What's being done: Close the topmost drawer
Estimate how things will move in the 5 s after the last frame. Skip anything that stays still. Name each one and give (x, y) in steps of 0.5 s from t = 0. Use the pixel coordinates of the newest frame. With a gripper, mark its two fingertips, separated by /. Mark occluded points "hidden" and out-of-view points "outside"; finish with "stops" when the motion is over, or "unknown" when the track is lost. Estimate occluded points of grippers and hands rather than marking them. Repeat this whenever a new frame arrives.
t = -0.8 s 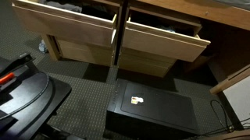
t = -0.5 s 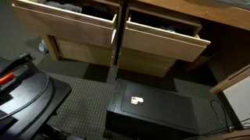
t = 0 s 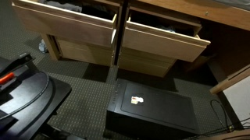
wooden drawer with clothes: (70, 22) (70, 22) (70, 22) (70, 22) (70, 22) (70, 22) (71, 21) (72, 19) (73, 18) (74, 16) (76, 14)
black robot gripper: outside outside outside outside (68, 26)/(73, 23) (73, 27)/(77, 23) (81, 29)/(84, 25) (89, 33)/(90, 29) (92, 31)/(91, 27) (94, 29)/(93, 25) (95, 29)/(95, 25)

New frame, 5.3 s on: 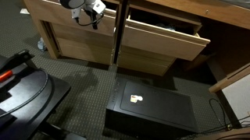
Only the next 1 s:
wooden drawer with clothes: (76, 12) (80, 10) (82, 9)
black robot gripper: (96, 29)/(96, 26) (87, 16)/(88, 14) (81, 13)/(83, 10)

